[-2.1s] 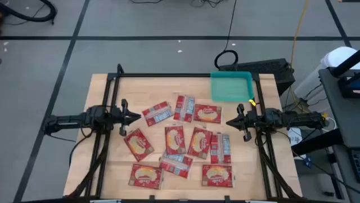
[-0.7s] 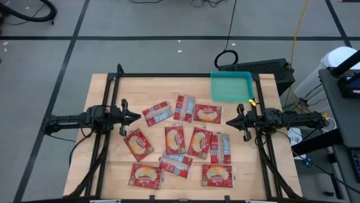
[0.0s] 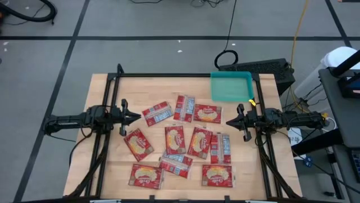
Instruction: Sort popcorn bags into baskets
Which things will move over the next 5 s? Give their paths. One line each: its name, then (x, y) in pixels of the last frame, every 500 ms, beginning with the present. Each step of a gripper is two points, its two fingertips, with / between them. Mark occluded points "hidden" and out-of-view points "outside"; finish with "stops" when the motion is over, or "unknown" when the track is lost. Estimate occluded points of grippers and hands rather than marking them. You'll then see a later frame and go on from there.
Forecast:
robot's right gripper: (225, 125)/(225, 125) (225, 125)/(225, 125) (225, 125)/(225, 125) (225, 125)/(225, 125) (226, 123)/(226, 123) (230, 117)/(230, 117) (228, 111)/(228, 111) (214, 116)/(214, 116) (219, 119)/(220, 116) (219, 126)/(222, 120) (216, 126)/(220, 121)

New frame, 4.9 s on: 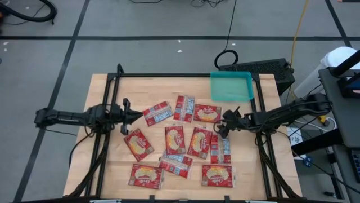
red popcorn bag: (208, 113) (206, 113) (205, 112) (202, 113) (196, 116) (195, 122) (192, 127) (190, 128) (189, 126) (189, 122) (188, 118)
robot's left gripper: (144, 114)/(144, 116) (148, 118)/(148, 119) (149, 118)/(149, 120) (149, 118)/(149, 119) (151, 111)/(151, 114) (168, 108)/(170, 117) (180, 112)/(181, 123) (187, 119)/(186, 128) (187, 123)/(187, 124) (185, 119)/(185, 120) (185, 117)/(185, 118)
robot's right gripper: (216, 126)/(221, 121) (215, 125)/(220, 123) (216, 119)/(220, 117) (207, 117)/(207, 117) (205, 116)/(205, 116) (202, 123)/(202, 123) (197, 126)/(197, 126) (196, 128)/(196, 128) (195, 121)/(195, 121) (196, 117)/(198, 113) (200, 118)/(202, 109)

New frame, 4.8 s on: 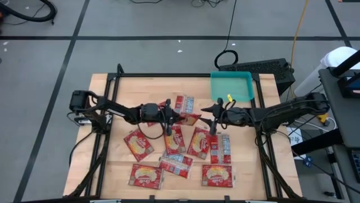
red popcorn bag: (188, 119) (187, 117) (189, 115) (190, 118) (191, 120) (192, 120) (196, 110) (201, 100) (205, 96) (210, 97) (213, 94)
robot's left gripper: (185, 117)/(185, 119) (185, 116)/(185, 117) (187, 114)/(187, 115) (188, 117)/(188, 118) (188, 120)/(189, 122) (186, 117)/(188, 125) (177, 98)/(180, 105) (169, 79)/(172, 82) (175, 84)/(177, 87) (171, 76)/(175, 78) (173, 82)/(177, 84)
robot's right gripper: (198, 117)/(201, 110) (199, 121)/(202, 111) (197, 118)/(200, 108) (194, 120)/(195, 113) (193, 118)/(193, 118) (195, 119)/(195, 119) (197, 109)/(197, 109) (205, 96)/(205, 96) (212, 92)/(212, 91) (217, 92)/(217, 92) (220, 92)/(220, 91)

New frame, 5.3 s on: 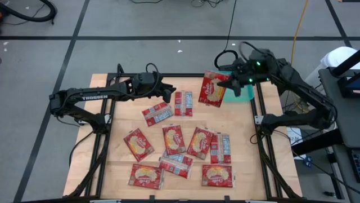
red popcorn bag: (213, 89) (223, 82) (233, 77) (241, 76) (242, 79) (241, 80) (237, 81) (235, 85) (238, 86) (238, 88) (234, 90)
robot's left gripper: (173, 86)/(176, 89) (170, 91)/(173, 94) (170, 90)/(173, 94) (171, 93)/(174, 96) (171, 93)/(174, 96) (170, 89)/(173, 92) stops
robot's right gripper: (218, 83)/(218, 83) (227, 77)/(227, 77) (234, 71)/(235, 71) (243, 71)/(243, 71) (243, 75)/(244, 74) (243, 75)/(243, 75) (236, 75)/(237, 75) (237, 79)/(237, 79) (239, 80)/(240, 80) (239, 81)/(242, 81) (240, 82)/(244, 81)

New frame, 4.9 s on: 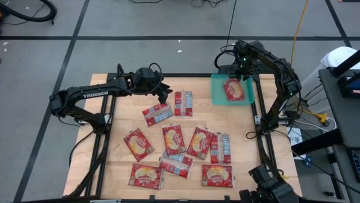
robot's right gripper: (239, 82)/(244, 81) (229, 81)/(231, 80) (227, 93)/(227, 93) (232, 96)/(233, 96) (237, 88)/(237, 88) (229, 89)/(229, 89) (230, 91)/(230, 91) (229, 91)/(229, 91) (216, 86)/(216, 86) (211, 89)/(211, 89) (207, 88)/(207, 88)

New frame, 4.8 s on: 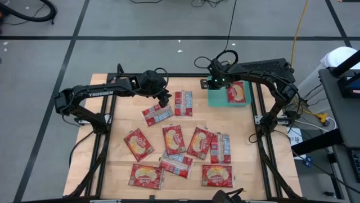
red popcorn bag with blue label: (183, 104) (183, 104) (183, 104) (183, 104) (183, 104) (184, 104) (186, 102) (187, 101) (185, 104) (184, 109) (182, 113)
robot's left gripper: (168, 92)/(171, 95) (166, 93)/(170, 96) (161, 106)/(166, 113) (163, 112)/(170, 117) (176, 108)/(182, 115) (174, 111)/(179, 118) (181, 111)/(181, 112) (180, 108)/(180, 108) (181, 106)/(181, 106) (181, 108)/(181, 108) (182, 109)/(182, 109)
robot's right gripper: (208, 88)/(208, 88) (213, 87)/(213, 87) (216, 87)/(216, 87) (215, 98)/(215, 98) (217, 102)/(217, 102) (216, 96)/(216, 96) (216, 98)/(216, 98) (212, 97)/(212, 97) (208, 95)/(208, 95) (194, 104)/(197, 99) (189, 111)/(191, 103)

